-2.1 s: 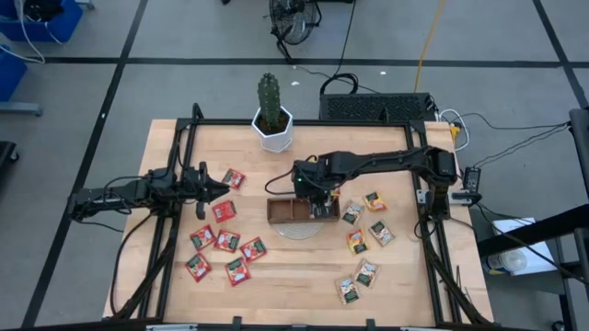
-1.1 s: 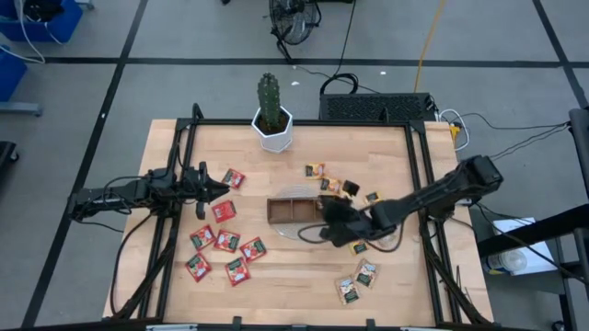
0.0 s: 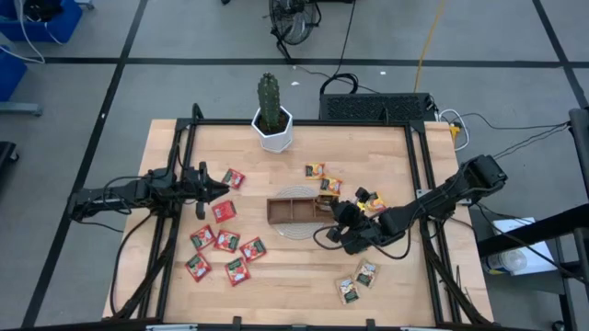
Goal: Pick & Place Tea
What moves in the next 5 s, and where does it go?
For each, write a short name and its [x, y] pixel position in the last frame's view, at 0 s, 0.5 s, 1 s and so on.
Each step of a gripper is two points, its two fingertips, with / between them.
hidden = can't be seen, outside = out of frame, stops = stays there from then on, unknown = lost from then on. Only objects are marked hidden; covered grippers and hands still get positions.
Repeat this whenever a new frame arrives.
robot's right gripper: [328, 202]/[328, 202] [327, 204]/[327, 204] [326, 202]/[328, 199] [313, 207]/[315, 202] [324, 213]/[324, 213] [326, 214]/[326, 214] [321, 205]/[321, 205] [317, 207]/[317, 207] [322, 199]/[322, 199] [351, 203]/[354, 199] [349, 204]/[356, 194]

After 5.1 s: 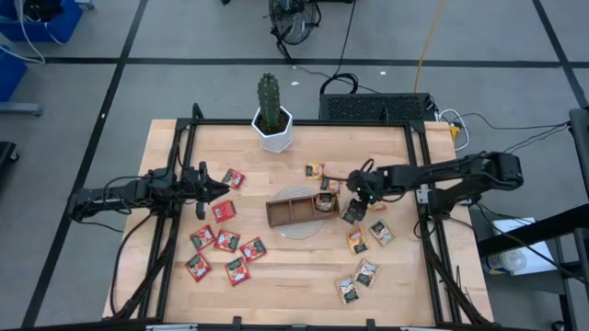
wooden compartment box: [302, 210] [302, 210] [302, 210] [299, 207] [293, 207] [287, 208] stops
beige tea packet: [325, 201] [325, 201] [325, 201] [320, 198] [313, 197] [306, 197] stops
beige tea packet: [352, 213] [352, 212] [352, 211] [338, 199] [324, 195] [311, 194] [311, 195] [311, 196] [307, 197] stops
robot's right gripper: [348, 206]/[354, 196] [351, 213]/[357, 204] [357, 209]/[357, 209] [346, 195]/[346, 195] [337, 191]/[337, 191] [314, 190]/[314, 190] [317, 190]/[318, 190] [314, 192]/[321, 186] [310, 197]/[312, 188] [309, 194]/[310, 186] [310, 192]/[312, 185]

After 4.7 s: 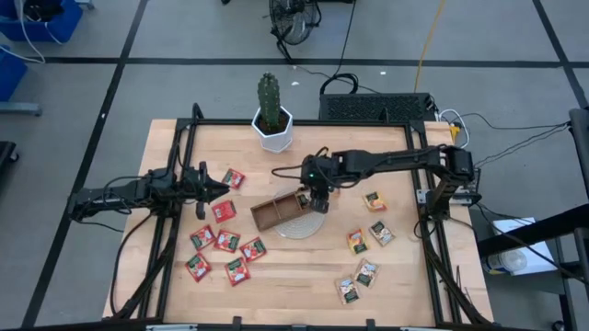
robot's right gripper: [309, 193]/[311, 185] [312, 193]/[314, 186] [310, 193]/[310, 192] [310, 194]/[310, 194] [309, 196]/[309, 196] [315, 197]/[315, 197] [313, 198]/[313, 198] [313, 196]/[317, 191] [306, 193]/[309, 186] [304, 196]/[306, 189] [303, 194]/[304, 191]

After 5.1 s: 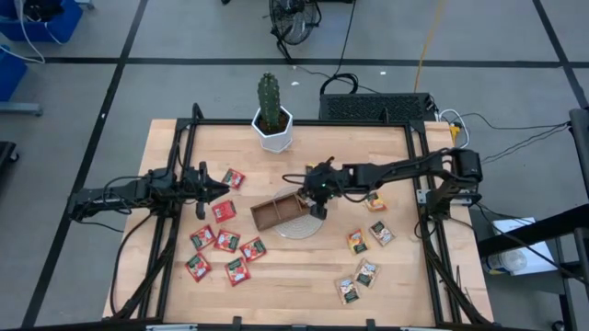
robot's right gripper: [304, 194]/[304, 193] [301, 194]/[301, 194] [306, 195]/[306, 194] [309, 193]/[309, 193] [306, 195]/[306, 195] [305, 196]/[305, 196] [304, 194]/[306, 190] [297, 191]/[298, 188] [303, 206]/[303, 206] [306, 200]/[306, 200] [306, 206]/[306, 206]

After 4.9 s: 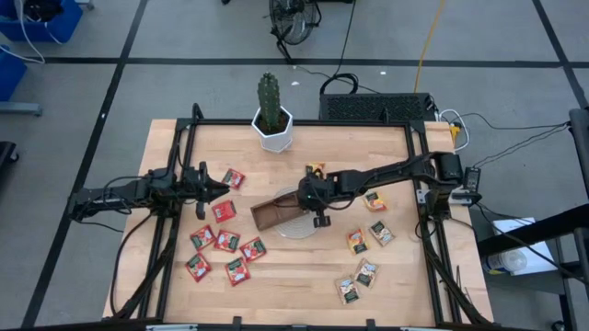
robot's right gripper: [306, 205]/[306, 205] [306, 200]/[306, 200] [302, 192]/[302, 192] [302, 190]/[302, 190] [303, 193]/[303, 193] [307, 204]/[307, 204] [305, 202]/[305, 202] [303, 195]/[303, 195] [304, 186]/[304, 186] [318, 164]/[318, 164] [311, 181]/[311, 181]

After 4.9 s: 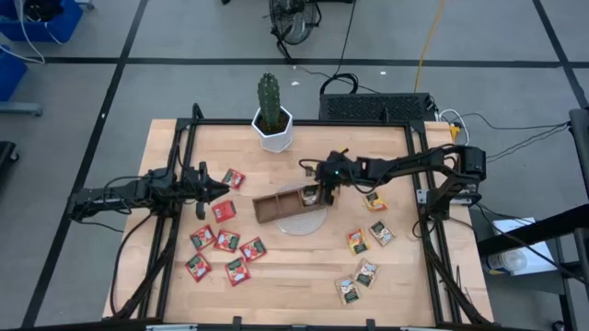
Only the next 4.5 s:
robot's right gripper: [312, 178]/[312, 178] [315, 187]/[315, 187] [340, 194]/[340, 194] [340, 241]/[338, 236] [344, 257]/[347, 242] [386, 236]/[395, 227] [378, 242]/[386, 237] [380, 243]/[388, 239] [369, 236]/[374, 232] [348, 211]/[349, 201]

